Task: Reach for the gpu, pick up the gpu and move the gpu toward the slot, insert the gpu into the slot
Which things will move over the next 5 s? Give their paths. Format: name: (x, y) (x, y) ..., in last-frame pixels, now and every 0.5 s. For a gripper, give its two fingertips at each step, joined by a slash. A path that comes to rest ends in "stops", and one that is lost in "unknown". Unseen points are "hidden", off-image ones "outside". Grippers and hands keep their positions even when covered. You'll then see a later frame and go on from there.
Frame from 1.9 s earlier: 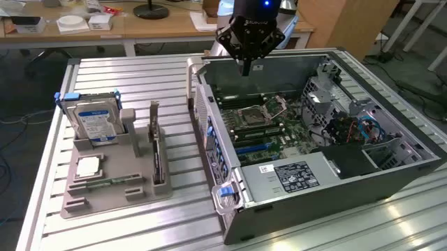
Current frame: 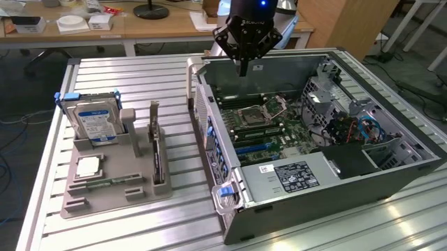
gripper: (241, 76)/(241, 76) (238, 76)/(238, 76) (236, 76)/(236, 76) (234, 76)/(234, 76) (232, 77)/(232, 77) (229, 77)/(229, 77) (227, 77)/(227, 77) (226, 77)/(225, 77) (224, 78)/(223, 78) (222, 78)/(222, 78) (220, 78)/(220, 78)

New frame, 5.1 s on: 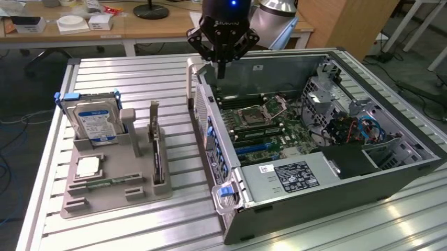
gripper: (219, 78)/(219, 78) (218, 78)/(217, 78) (216, 78)/(216, 78) (214, 79)/(214, 79) (212, 79)/(212, 79) (210, 79)/(210, 79) (209, 79)/(208, 79) (207, 79)/(207, 79) (205, 80)/(205, 80) stops

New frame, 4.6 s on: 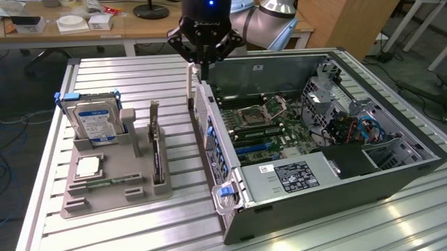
gripper: (204, 80)/(204, 80) (202, 80)/(202, 80) (200, 80)/(200, 80) (198, 81)/(198, 81) (196, 81)/(196, 81) (195, 81)/(195, 81) (193, 81)/(193, 81) (191, 81)/(191, 81) (189, 82)/(189, 82) (188, 82)/(187, 82) (186, 82)/(186, 82)

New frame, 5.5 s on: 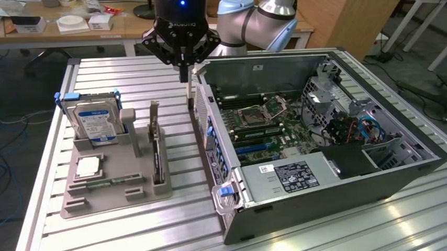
gripper: (184, 82)/(184, 82) (182, 83)/(182, 83) (180, 83)/(180, 83) (178, 83)/(178, 83) (176, 83)/(176, 83) (174, 84)/(174, 84) (172, 84)/(172, 84) (170, 84)/(170, 84) (168, 84)/(168, 84) (166, 85)/(166, 85) (164, 85)/(163, 85)

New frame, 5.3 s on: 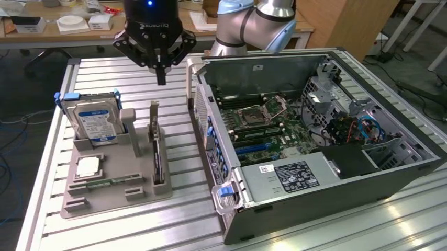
gripper: (162, 85)/(162, 85) (160, 85)/(160, 85) (158, 86)/(158, 86) (156, 86)/(156, 86) (154, 86)/(154, 86) (152, 86)/(152, 86) (150, 87)/(150, 87) stops

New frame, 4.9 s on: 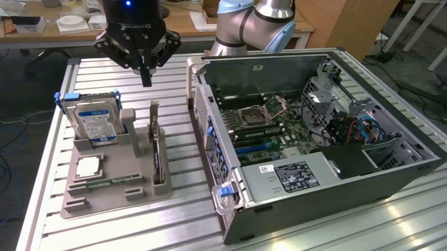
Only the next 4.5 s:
gripper: (148, 87)/(148, 87) (152, 87)/(144, 87) (156, 86)/(138, 87) (154, 86)/(136, 88) (154, 86)/(136, 88) (154, 87)/(136, 89) (154, 90)/(136, 92) (154, 92)/(136, 94) stops

